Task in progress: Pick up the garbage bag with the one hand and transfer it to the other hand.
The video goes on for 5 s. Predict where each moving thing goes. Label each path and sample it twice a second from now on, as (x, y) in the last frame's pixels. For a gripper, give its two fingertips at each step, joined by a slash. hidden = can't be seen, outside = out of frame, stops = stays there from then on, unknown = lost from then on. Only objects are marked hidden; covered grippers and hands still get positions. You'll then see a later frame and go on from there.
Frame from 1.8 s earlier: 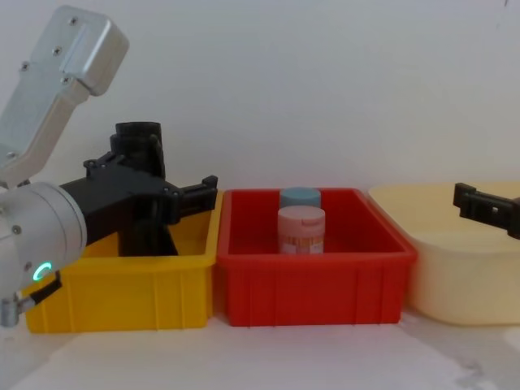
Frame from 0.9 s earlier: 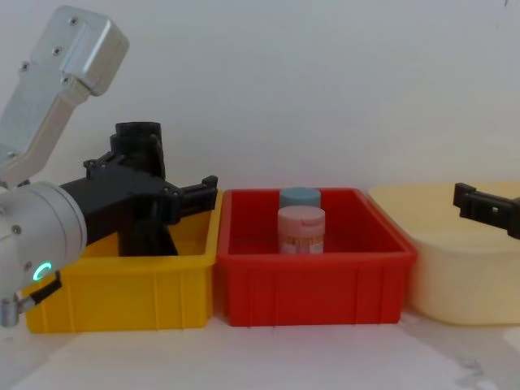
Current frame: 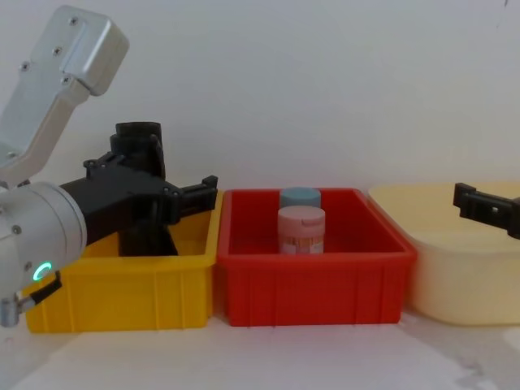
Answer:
robot's right gripper: (458, 189)/outside (458, 189)/outside (460, 195)/outside (437, 198)/(509, 177) (368, 201)/(435, 177) (318, 206)/(380, 181) (279, 205)/(339, 179) (262, 216)/(319, 187) (264, 223)/(319, 194) (268, 226)/(320, 199) (276, 223)/(313, 204)

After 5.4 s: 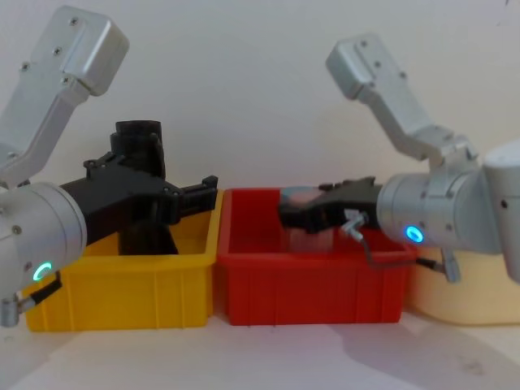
pink-lidded toothpick jar: (311, 231) (368, 144) (426, 83) (480, 128) (492, 190) (492, 226) (492, 235) stops
robot's left gripper: (148, 155)/(216, 181) (148, 155)/(216, 181) (148, 155)/(216, 181) (148, 155)/(216, 181) (148, 155)/(216, 181) (148, 155)/(216, 181) (158, 138)/(225, 164) (155, 122)/(223, 144) (107, 123)/(181, 143) (36, 145)/(112, 164) (41, 173)/(110, 188)
robot's right gripper: (279, 212)/(316, 194) (314, 122)/(354, 106) (405, 44)/(450, 30) (451, 97)/(496, 83) (460, 166)/(509, 149) (457, 187)/(518, 165) (458, 193)/(518, 171) stops

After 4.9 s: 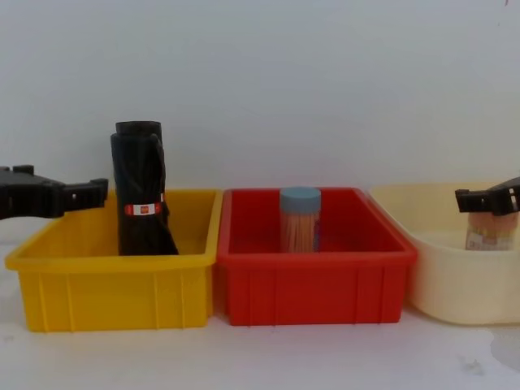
black garbage bag roll: (142, 213) (142, 213) (142, 213) (149, 213) (153, 213) (163, 169) (186, 115) (248, 91) (287, 76) (300, 72) (304, 71)
robot's left gripper: (36, 168)/(107, 184) (75, 185)/(137, 199) (119, 196)/(174, 209) (141, 201)/(181, 211) (151, 203)/(178, 210) (163, 161)/(188, 167) (186, 109)/(210, 113) (248, 88)/(271, 87) (291, 73)/(314, 72) (301, 72)/(324, 73) (304, 71)/(327, 72)
robot's right gripper: (458, 195)/outside (458, 195)/outside (458, 195)/outside (458, 195)/outside (458, 195)/outside (458, 195)/outside (458, 195)/outside (458, 195)/outside (458, 195)/outside (441, 178)/(502, 157) (398, 163)/(456, 143)

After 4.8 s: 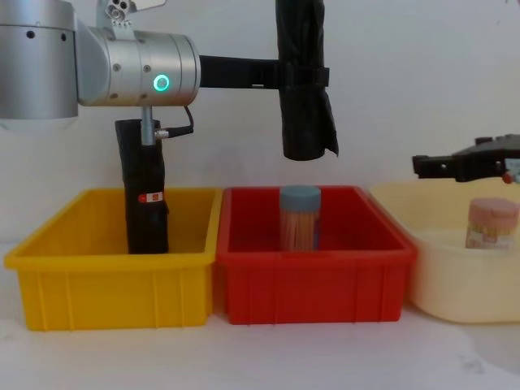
black garbage bag roll: (304, 71) (305, 71) (306, 71) (306, 71) (306, 71) (306, 71) (305, 71) (305, 71) (303, 71) (306, 72) (350, 90)
robot's left gripper: (303, 71)/(326, 72) (304, 71)/(327, 72) (305, 71)/(328, 72) (305, 70)/(328, 72) (305, 70)/(328, 72) (305, 71)/(328, 72) (305, 71)/(328, 72) (305, 71)/(328, 72) (305, 71)/(328, 72) (296, 70)/(338, 73) (292, 70)/(342, 73)
robot's right gripper: (416, 162)/(475, 142) (376, 173)/(432, 152) (347, 161)/(400, 141) (321, 150)/(373, 130) (298, 143)/(350, 123) (277, 144)/(327, 125) (262, 134)/(312, 118) (261, 130)/(299, 118) (265, 127)/(292, 119) (269, 127)/(296, 119) (306, 136)/(333, 129)

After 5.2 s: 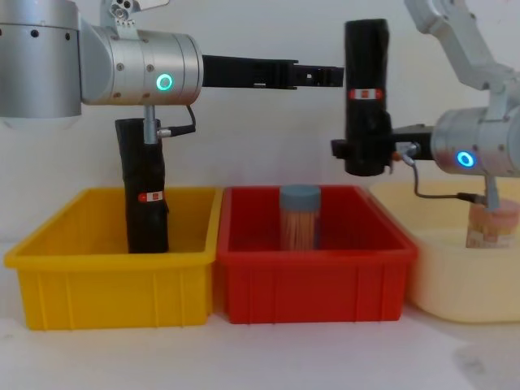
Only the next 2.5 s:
black garbage bag roll: (367, 97) (428, 120) (454, 157) (462, 193) stops
robot's right gripper: (331, 144)/(359, 136) (404, 152)/(432, 144) (429, 157)/(476, 143) (435, 158)/(490, 142) (447, 156)/(504, 141) (474, 157)/outside

